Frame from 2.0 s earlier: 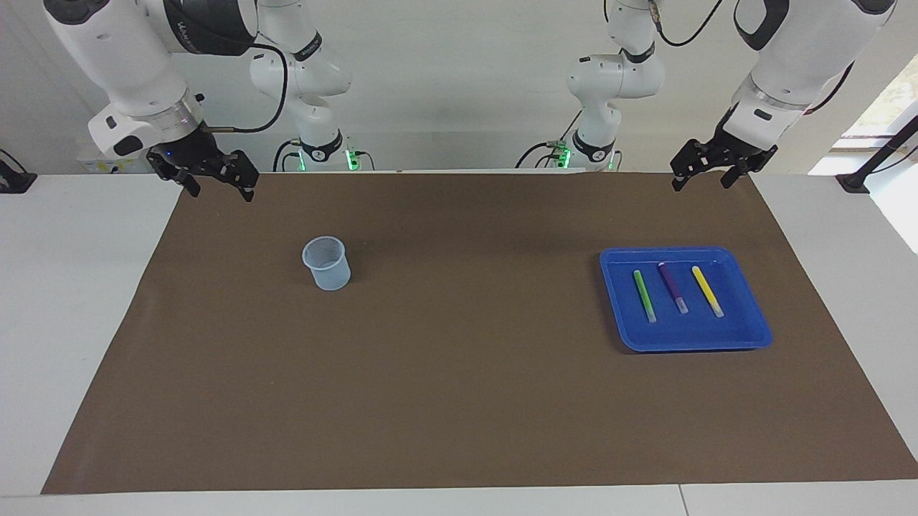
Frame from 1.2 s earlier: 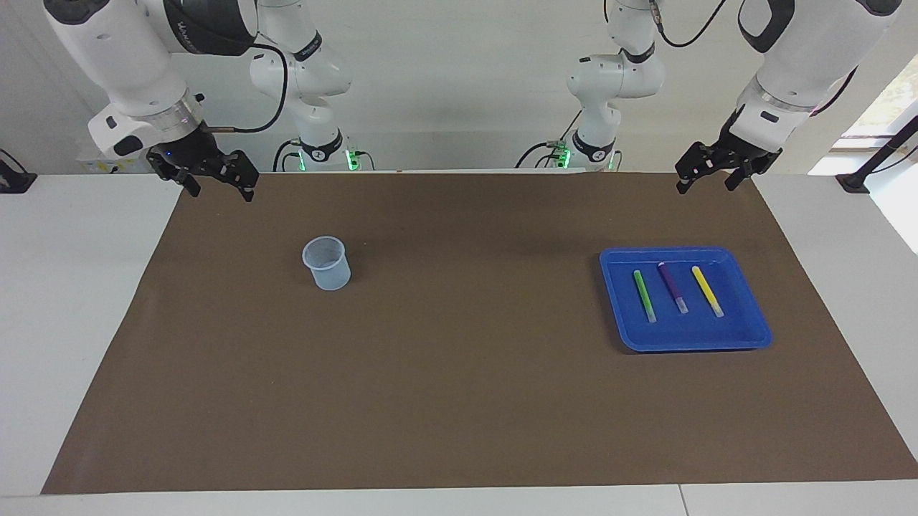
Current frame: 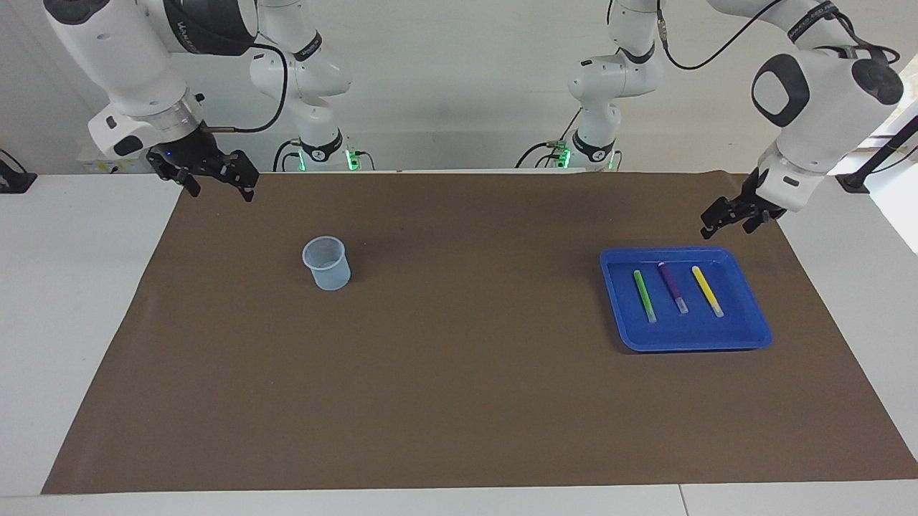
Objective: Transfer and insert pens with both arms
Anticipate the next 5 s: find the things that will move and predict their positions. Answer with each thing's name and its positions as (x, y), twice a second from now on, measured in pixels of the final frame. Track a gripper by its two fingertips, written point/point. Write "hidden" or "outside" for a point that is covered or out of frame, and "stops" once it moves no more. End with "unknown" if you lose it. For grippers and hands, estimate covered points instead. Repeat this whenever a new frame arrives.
yellow pen: (707, 291) (707, 291) (707, 291) (707, 291) (707, 291) (710, 291) (710, 280) (666, 258) (587, 229) (537, 202) (521, 192)
robot's left gripper: (704, 228)/(743, 222) (703, 282)/(739, 277) (694, 295)/(725, 292) (695, 299)/(720, 297) (704, 300)/(716, 299) (707, 300)/(714, 299) (720, 288)/(726, 286) (654, 262)/(656, 257) (581, 236)/(581, 229) (540, 210)/(541, 203) (526, 204)/(526, 197)
robot's right gripper: (199, 193)/(249, 198) (199, 193)/(249, 198) (197, 194)/(247, 198) (213, 196)/(265, 196) (260, 201)/(306, 194) (325, 200)/(362, 190) (403, 197)/(437, 185) (430, 186)/(463, 176) (468, 179)/(500, 166) (497, 186)/(531, 171) (507, 198)/(534, 187)

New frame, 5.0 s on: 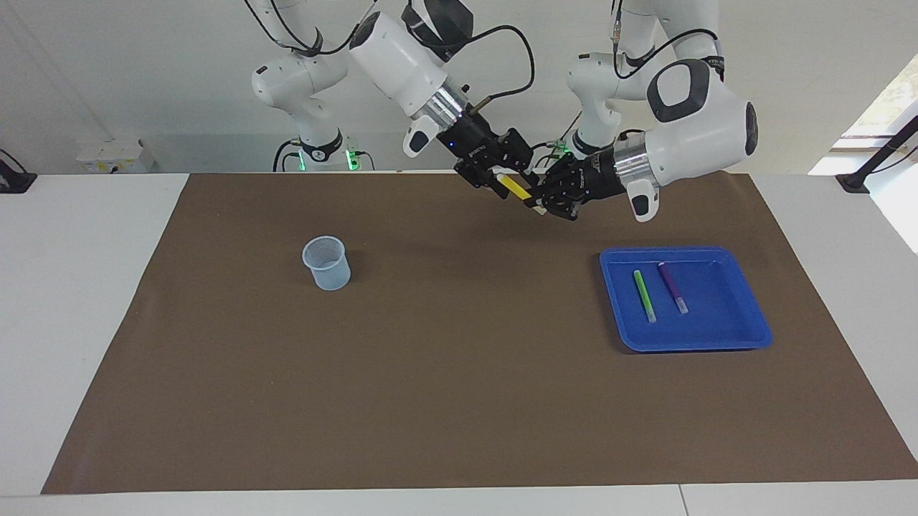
yellow pen: (521, 192) (521, 192) (521, 192) (523, 193) (524, 193) (437, 212) (350, 226) (309, 235) (313, 243) (322, 257) (322, 260)
robot's left gripper: (526, 204)/(526, 197) (526, 205)/(527, 198) (527, 205)/(527, 198) (527, 206)/(528, 199) (529, 207)/(529, 199) (537, 219)/(540, 185) (568, 234)/(584, 208) (631, 253)/(659, 238) (668, 274)/(704, 269) (671, 294)/(707, 289) (658, 293)/(694, 290)
robot's right gripper: (507, 198)/(535, 187) (502, 193)/(530, 183) (507, 193)/(525, 187) (509, 192)/(525, 186) (510, 193)/(517, 190) (445, 210)/(453, 208) (340, 226)/(349, 224) (301, 236)/(310, 234) (308, 244)/(316, 242) (303, 249)/(329, 243) (348, 230)/(388, 218)

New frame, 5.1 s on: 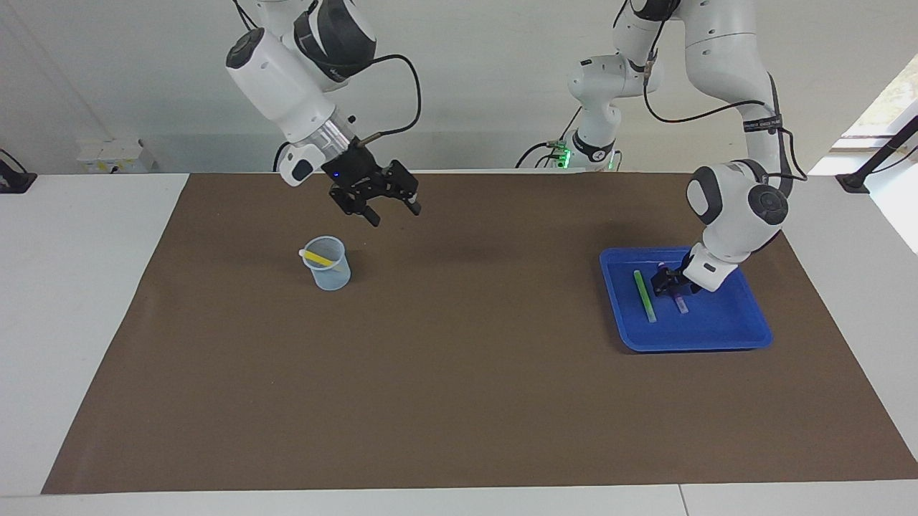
purple pen: (673, 287) (673, 287) (676, 286) (677, 276) (636, 249) (574, 219) (553, 211) (547, 207) (546, 206) (512, 209) (436, 215)
robot's left gripper: (657, 294)/(692, 290) (662, 296)/(682, 294) (669, 296)/(676, 296) (675, 281)/(680, 279) (622, 246)/(625, 242) (568, 229)/(568, 223) (554, 220)/(554, 214) (548, 218)/(548, 212) (548, 217)/(548, 210) (546, 217)/(547, 211) (561, 227)/(564, 197)
robot's right gripper: (362, 227)/(401, 216) (431, 219)/(467, 209) (454, 219)/(489, 209) (480, 208)/(513, 198) (491, 207)/(524, 196) (502, 202)/(536, 188) (507, 199)/(542, 184) (518, 199)/(543, 188) (527, 199)/(535, 195) (525, 200)/(532, 197) (431, 209)/(439, 207)

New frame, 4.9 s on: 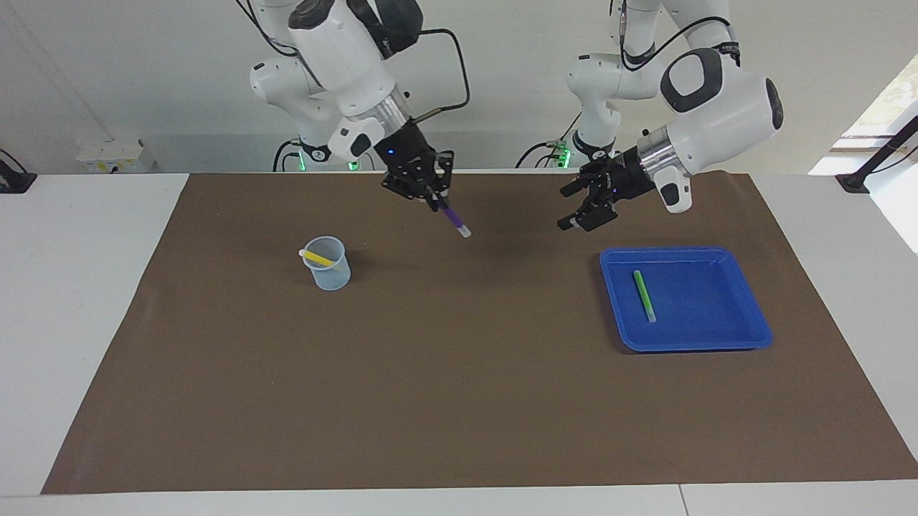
purple pen: (449, 214) (341, 223) (319, 229) (324, 248) (331, 267) stops
green pen: (644, 295) (644, 295) (644, 295) (644, 295) (644, 295) (644, 295) (644, 294) (645, 289) (605, 256) (569, 230) (548, 213)
robot's left gripper: (557, 225)/(559, 197) (589, 236)/(612, 217) (641, 265)/(679, 261) (639, 295)/(677, 294) (632, 301)/(669, 301) (634, 303)/(657, 303) (641, 304)/(648, 304) (642, 296)/(648, 295) (606, 265)/(609, 261) (561, 236)/(563, 230) (544, 224)/(545, 218)
robot's right gripper: (447, 210)/(455, 207) (340, 221)/(348, 218) (314, 229)/(322, 226) (311, 238)/(325, 234) (318, 231)/(361, 214) (398, 219)/(436, 205) (468, 197)/(504, 186) (477, 194)/(512, 183) (486, 189)/(521, 177) (496, 184)/(531, 171) (496, 187)/(533, 172)

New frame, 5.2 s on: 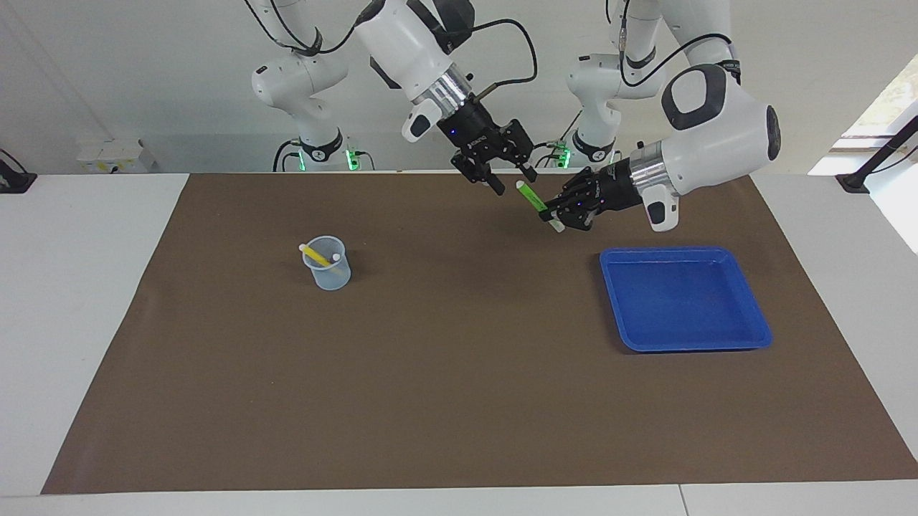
green pen: (539, 206) (533, 202) (533, 201) (534, 201) (534, 201) (506, 203) (422, 210) (339, 218) (335, 238) (331, 259) (328, 271)
robot's left gripper: (543, 220)/(545, 213) (533, 213)/(535, 207) (536, 212)/(537, 206) (535, 212)/(536, 206) (535, 212)/(536, 206) (534, 215)/(536, 204) (546, 234)/(554, 202) (583, 247)/(608, 228) (662, 206)/(707, 199) (687, 170)/(736, 167) (681, 205)/(728, 201)
robot's right gripper: (499, 191)/(535, 176) (510, 193)/(530, 185) (516, 195)/(520, 194) (513, 195)/(525, 191) (514, 194)/(527, 189) (515, 194)/(522, 191) (449, 206)/(457, 203) (331, 215)/(340, 213) (306, 229)/(315, 226) (309, 236)/(316, 233) (293, 235)/(328, 225)

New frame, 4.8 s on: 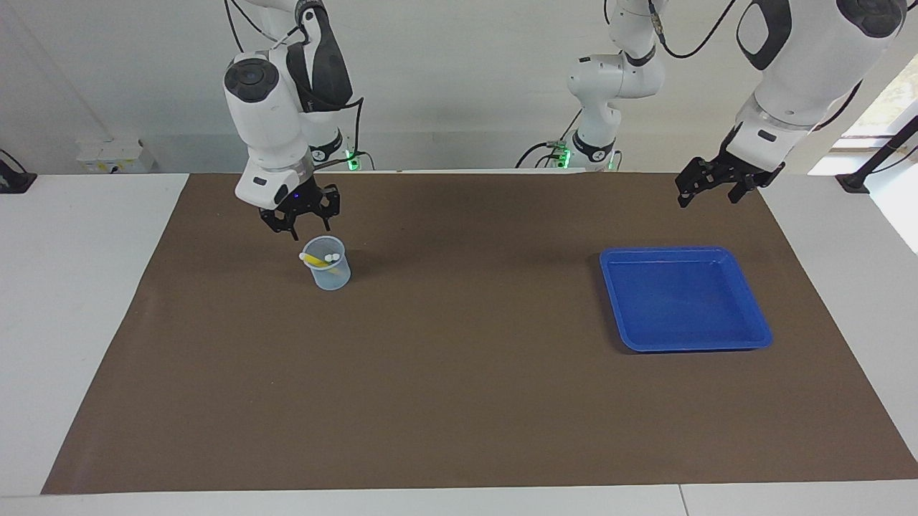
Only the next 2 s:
robot's left gripper: (684, 199)/(731, 195) (682, 185)/(728, 181) (677, 178)/(723, 175) stops
robot's right gripper: (303, 237)/(323, 231) (275, 218)/(322, 207) (200, 170)/(254, 165) (186, 180)/(241, 178) (177, 181)/(232, 180)

